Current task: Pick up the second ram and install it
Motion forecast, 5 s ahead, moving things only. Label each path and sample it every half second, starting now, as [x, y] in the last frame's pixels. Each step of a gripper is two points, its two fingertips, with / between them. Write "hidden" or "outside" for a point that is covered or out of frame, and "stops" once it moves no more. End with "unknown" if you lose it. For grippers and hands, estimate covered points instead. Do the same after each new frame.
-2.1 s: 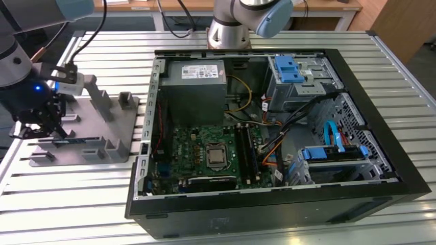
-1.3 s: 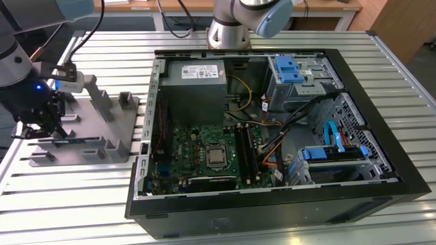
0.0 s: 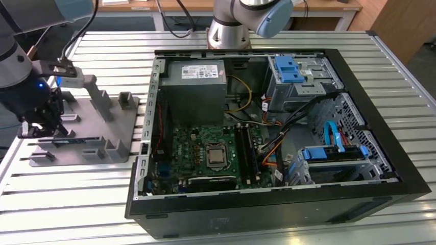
gripper: [62, 137]/[62, 137] [62, 137]/[62, 137] [62, 137]/[62, 138] [63, 134]/[60, 141] [68, 134]/[64, 144] [72, 136]/[69, 146] [73, 138]/[70, 147] [74, 138]/[71, 148] [74, 138]/[71, 148] [74, 138]/[71, 148] [73, 142]/[73, 144]

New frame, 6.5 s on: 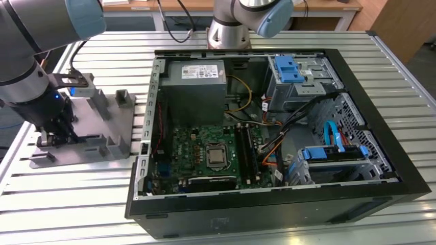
green RAM stick: [69, 140] [68, 139] [67, 137] [66, 136] [65, 134] [64, 132] [63, 131] [62, 129] [60, 127] [59, 125] [58, 123]
gripper: [73, 143]/[73, 144] [72, 141]/[72, 143] [70, 139]/[70, 141] [69, 138]/[69, 139] [69, 136]/[68, 137] [68, 134]/[68, 136] [67, 133]/[67, 134] [66, 131]/[66, 133] [65, 129]/[64, 131] [63, 127]/[63, 129] [62, 125]/[62, 126]

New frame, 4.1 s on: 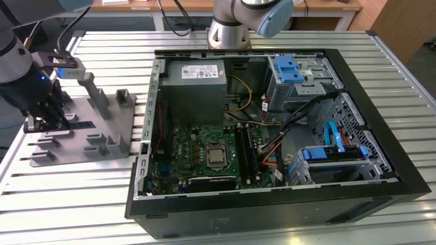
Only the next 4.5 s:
green RAM stick: [60, 127] [59, 124] [57, 122] [56, 120] [54, 117] [52, 115] [50, 112] [49, 109] [47, 107] [45, 105]
gripper: [64, 129]/[64, 130] [63, 127]/[63, 128] [62, 124]/[61, 126] [60, 122]/[60, 123] [58, 120]/[58, 121] [57, 117]/[56, 118] [55, 114]/[55, 116] [54, 112]/[53, 114] [52, 110]/[52, 111] [51, 107]/[50, 109]

